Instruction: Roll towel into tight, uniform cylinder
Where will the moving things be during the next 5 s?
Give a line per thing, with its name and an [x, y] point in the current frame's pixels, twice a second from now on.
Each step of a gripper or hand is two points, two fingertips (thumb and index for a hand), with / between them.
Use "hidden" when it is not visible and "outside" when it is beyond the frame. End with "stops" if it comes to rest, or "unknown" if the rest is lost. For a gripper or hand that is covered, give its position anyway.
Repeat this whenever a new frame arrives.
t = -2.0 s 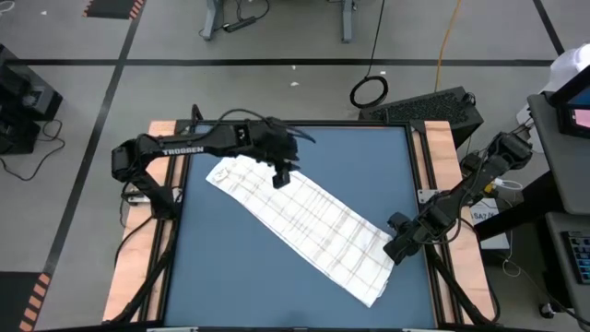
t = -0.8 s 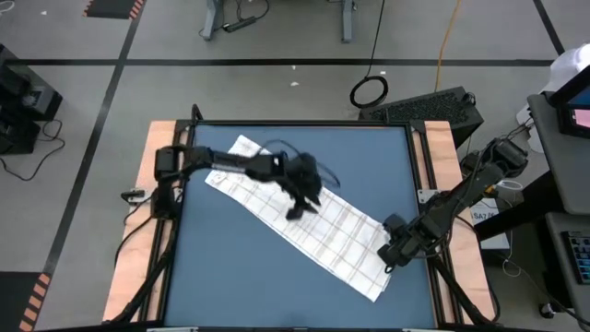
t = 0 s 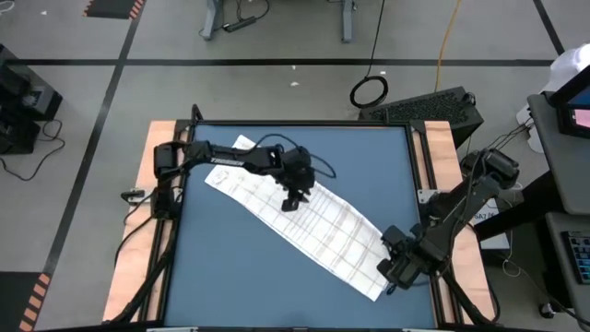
white checked towel: [301, 219] [299, 218] [297, 221] [298, 225] [301, 227] [301, 227] [301, 227] [302, 225] [299, 227] [296, 230] [294, 232]
human hand: outside outside outside outside [219, 314]/[227, 296] [219, 315]/[225, 298] [218, 316]/[223, 300] [206, 322]/[212, 307] outside outside outside
robot's left gripper: [310, 193]/[308, 200] [297, 207]/[296, 214] [278, 181]/[277, 189] [252, 124]/[252, 132] [256, 129]/[253, 138] [257, 133]/[253, 142] [253, 138]/[252, 140] [248, 127]/[248, 127] [234, 135]/[234, 136] [229, 139]/[228, 139] [221, 149]/[221, 150]
robot's right gripper: [395, 253]/[395, 253] [388, 271]/[388, 270] [387, 279]/[387, 278] [388, 280]/[388, 279] [392, 283]/[393, 283] [392, 283]/[393, 283] [392, 283]/[393, 283] [395, 282]/[395, 282] [383, 294]/[383, 294] [371, 303]/[372, 303] [368, 310]/[368, 310]

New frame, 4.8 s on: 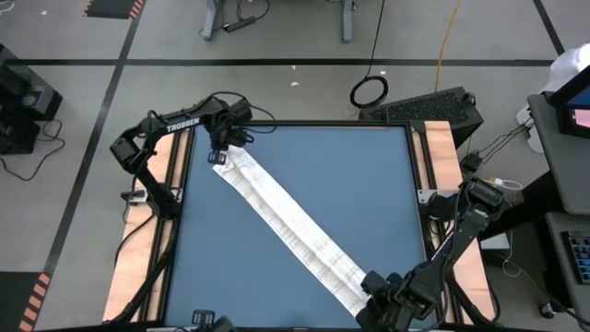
robot's left gripper: [221, 146]/[221, 147] [221, 149]/[220, 150] [221, 149]/[221, 149] [223, 149]/[223, 150] [217, 153]/[217, 153] [216, 155]/[216, 157] [213, 155]/[213, 161] [212, 157]/[214, 164] [210, 156]/[212, 164] [204, 169]/[204, 170] [211, 159]/[212, 162]
robot's right gripper: [369, 308]/[369, 308] [366, 311]/[366, 311] [363, 312]/[363, 312] [360, 315]/[365, 308] [352, 310]/[356, 302] [352, 312]/[356, 303] stops

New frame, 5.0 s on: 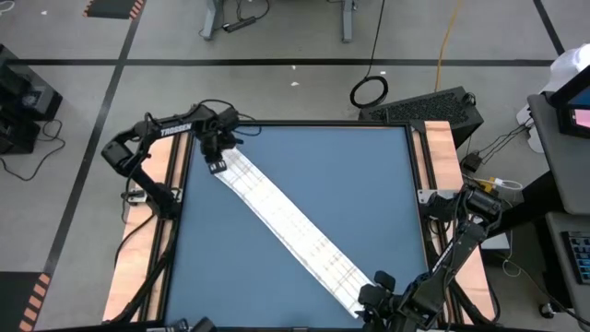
robot's left gripper: [211, 159]/[212, 162] [211, 157]/[214, 164] [210, 163]/[210, 164] [199, 171]/[199, 171] [197, 175]/[197, 175] [192, 175]/[194, 178] [235, 170]/[235, 171] [243, 181]/[243, 181] [248, 172]/[248, 172] [238, 169]/[238, 169] [235, 168]/[235, 168]
robot's right gripper: [357, 312]/[359, 302] [358, 313]/[360, 303] [358, 313]/[360, 303] [357, 311]/[359, 301] [356, 310]/[359, 300] [356, 311]/[359, 301] [348, 300]/[351, 290] [334, 279]/[336, 272] [331, 263]/[331, 263] [326, 262]/[326, 262] [326, 271]/[326, 271]

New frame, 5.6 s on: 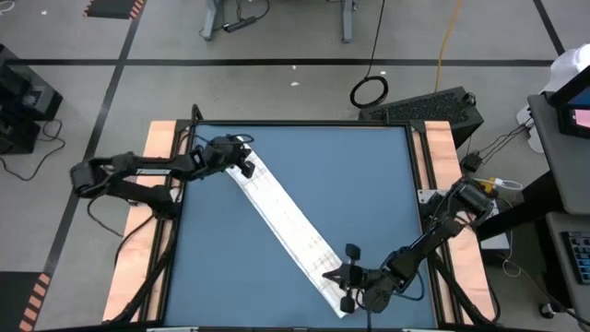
white checked towel: [288, 228] [288, 227] [288, 224] [287, 220] [287, 220] [286, 219] stops
robot's left gripper: [252, 150]/[252, 150] [244, 182]/[244, 183] [238, 172]/[238, 172] [237, 164]/[237, 164] [254, 182]/[254, 182] [257, 188]/[257, 188] [249, 188]/[249, 188] [229, 139]/[236, 141] [224, 132]/[237, 134] [229, 130]/[243, 132] [233, 133]/[243, 136]
robot's right gripper: [323, 275]/[323, 275] [324, 261]/[324, 261] [319, 258]/[319, 258] [313, 251]/[313, 251] [311, 260]/[311, 260] [310, 259]/[310, 259] [307, 257]/[307, 257] [304, 250]/[304, 250] [308, 253]/[308, 253] stops

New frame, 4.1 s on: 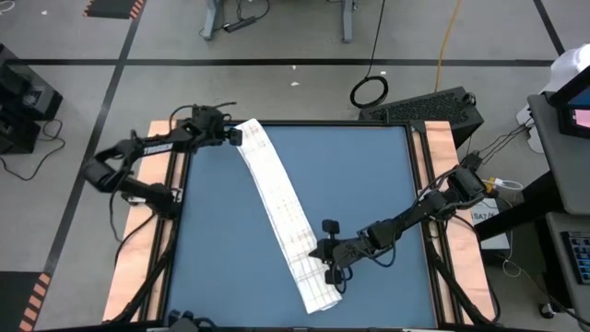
white checked towel: [285, 216] [285, 215] [286, 215] [287, 215] [288, 197] [290, 179] [293, 168] [293, 167] [291, 171] [292, 186] [292, 189]
human hand: outside outside outside outside outside [243, 305]/[235, 283] [252, 290]/[247, 266] [254, 284]/[246, 256] [253, 286]/[243, 252] [251, 318]/[242, 293] outside
robot's left gripper: [226, 131]/[239, 133] [229, 132]/[243, 134] [235, 133]/[242, 135] [247, 130]/[247, 130] [260, 103]/[260, 104] [278, 88]/[278, 88] [287, 77]/[287, 78] [285, 74]/[286, 75] [272, 64]/[280, 73] [283, 108]/[288, 118] [284, 180]/[284, 190]
robot's right gripper: [308, 255]/[308, 255] [308, 255]/[308, 255] [309, 255]/[309, 255] [309, 255]/[309, 255] [309, 251]/[309, 251] [309, 250]/[309, 250] [300, 244]/[300, 244] [291, 240]/[291, 240] stops

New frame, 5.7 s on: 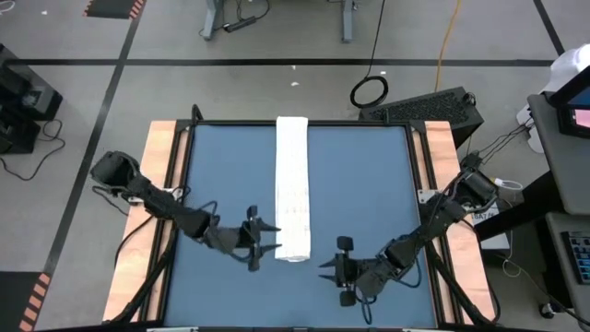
robot's left gripper: [282, 231]/[282, 246] [280, 247]/[279, 267] [281, 250]/[279, 270] [282, 244]/[282, 264] [282, 241]/[284, 260] [276, 255]/[274, 278] [277, 255]/[275, 276] [280, 254]/[278, 275] [282, 249]/[281, 270] [284, 249]/[282, 265] [283, 250]/[283, 252]
robot's right gripper: [319, 274]/[319, 267] [310, 274]/[310, 265] [304, 279]/[303, 265] [304, 278]/[303, 264] [301, 272]/[301, 258] [299, 272]/[298, 256] [299, 277]/[299, 260] [299, 267]/[300, 250] [301, 262]/[302, 249] stops

